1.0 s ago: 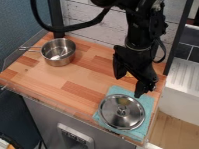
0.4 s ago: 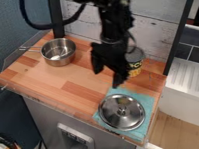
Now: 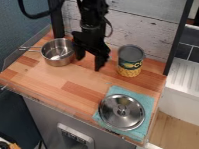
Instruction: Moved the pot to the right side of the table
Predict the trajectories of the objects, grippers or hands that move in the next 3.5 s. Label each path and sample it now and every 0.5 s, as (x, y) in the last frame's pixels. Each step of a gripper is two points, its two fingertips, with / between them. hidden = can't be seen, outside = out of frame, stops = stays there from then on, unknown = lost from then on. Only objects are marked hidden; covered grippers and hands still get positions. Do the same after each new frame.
small steel pot with wire handle: (57, 52) (57, 52) (57, 52) (57, 52) (56, 52) (58, 46) (76, 68) (81, 83)
black robot gripper: (79, 59)/(97, 70) (70, 53)/(88, 61) (63, 53)/(80, 60) (68, 57)/(75, 61) (67, 55)/(72, 59) (73, 52)/(78, 56) (90, 76)/(95, 80) (93, 94)/(99, 98)

